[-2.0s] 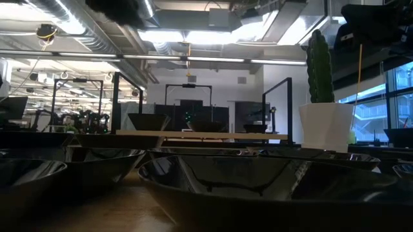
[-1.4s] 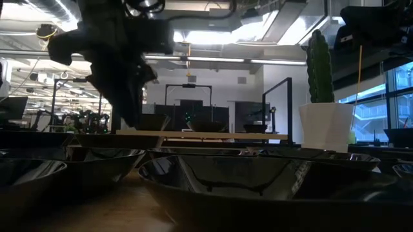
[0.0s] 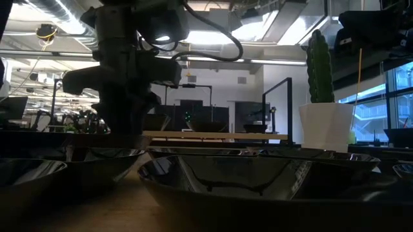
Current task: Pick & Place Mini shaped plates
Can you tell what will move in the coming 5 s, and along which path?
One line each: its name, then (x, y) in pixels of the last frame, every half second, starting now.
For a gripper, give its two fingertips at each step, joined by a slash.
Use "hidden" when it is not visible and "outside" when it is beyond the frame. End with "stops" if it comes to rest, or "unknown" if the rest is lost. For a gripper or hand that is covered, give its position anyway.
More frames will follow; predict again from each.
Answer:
black square mini dish: (109, 145) (124, 121) (158, 63) (160, 86) (156, 96) (153, 101) (151, 110) (149, 121) stops
robot's left gripper: (137, 151)/(133, 152) (147, 116)/(147, 116) (170, 61)/(170, 61) (169, 85)/(169, 85) (165, 95)/(165, 95) (159, 105)/(159, 105) (161, 105)/(161, 105) (155, 89)/(155, 90) outside (135, 13)/(135, 13) (130, 37)/(130, 37)

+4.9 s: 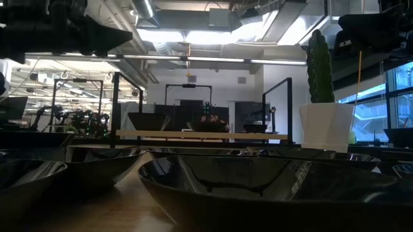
black oval mini dish: (292, 159) (292, 159) (292, 159) (292, 159) (292, 159) (292, 159) (292, 159) (292, 159) (298, 159) (294, 155) (239, 99)
robot's right gripper: (342, 22)/(339, 23) (336, 17)/(335, 18) (284, 40)/(284, 40) (285, 88)/(283, 90) (288, 142)/(286, 140) (291, 148)/(288, 142) (293, 155)/(289, 151) (289, 157)/(286, 154) (289, 157)/(288, 156) (285, 152)/(285, 152) (234, 91)/(234, 91)

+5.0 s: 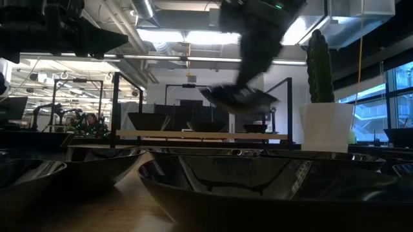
black oval mini dish: (239, 99) (218, 101) (206, 116) (205, 123) stops
robot's right gripper: (234, 91)/(234, 91) (221, 95)/(222, 95) (209, 113)/(209, 113) (207, 117)/(209, 117) (201, 102)/(206, 104) (190, 1)/(190, 4) outside (357, 69)/(357, 69) (378, 116)/(378, 116) (365, 122)/(365, 122) (361, 123)/(367, 122)

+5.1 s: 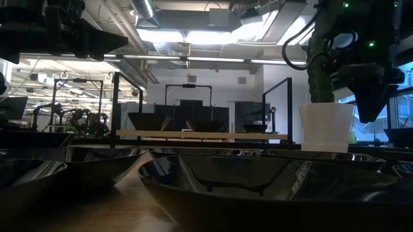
tiny black cup-shaped dish: hidden hidden hidden hidden hidden hidden (303, 109) (257, 94) (252, 107) (255, 118) (254, 119)
robot's right gripper: (363, 123)/(370, 122) (378, 144)/(385, 141) (387, 155)/(394, 151) (389, 162)/(394, 156) (385, 163)/(386, 161) (360, 151)/(361, 150) (297, 77)/(297, 77) (239, 64)/(239, 64) (257, 106)/(257, 106) (259, 118)/(259, 118) (255, 119)/(255, 119)

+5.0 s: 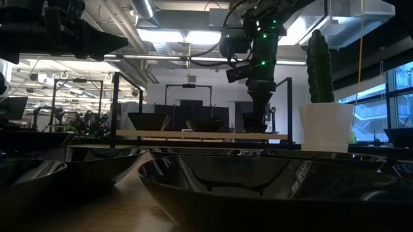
tiny black cup-shaped dish: (254, 119) (255, 124) stops
robot's right gripper: (255, 119)/(255, 119) (255, 120)/(255, 119) (251, 102)/(252, 102) (257, 118)/(257, 116) (251, 122)/(252, 121) (233, 101)/(234, 101) outside outside (302, 14)/(302, 15) (302, 21)/(302, 21) (303, 28)/(302, 29)

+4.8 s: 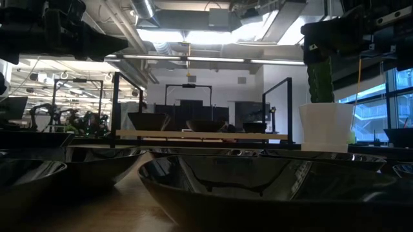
black square mini dish: (34, 144) (34, 144) (34, 144) (34, 144) (34, 144) (34, 144) (34, 144) (34, 144) (35, 138) (54, 117) (121, 53)
robot's left gripper: (127, 44)/(127, 44) (126, 41)/(126, 41) (126, 37)/(126, 36) (126, 33)/(126, 33) (74, 86)/(72, 86) (19, 124)/(6, 124) (30, 132)/(7, 137) (28, 139)/(9, 146) (21, 144)/(13, 147) (43, 119)/(43, 119) (137, 53)/(137, 53)

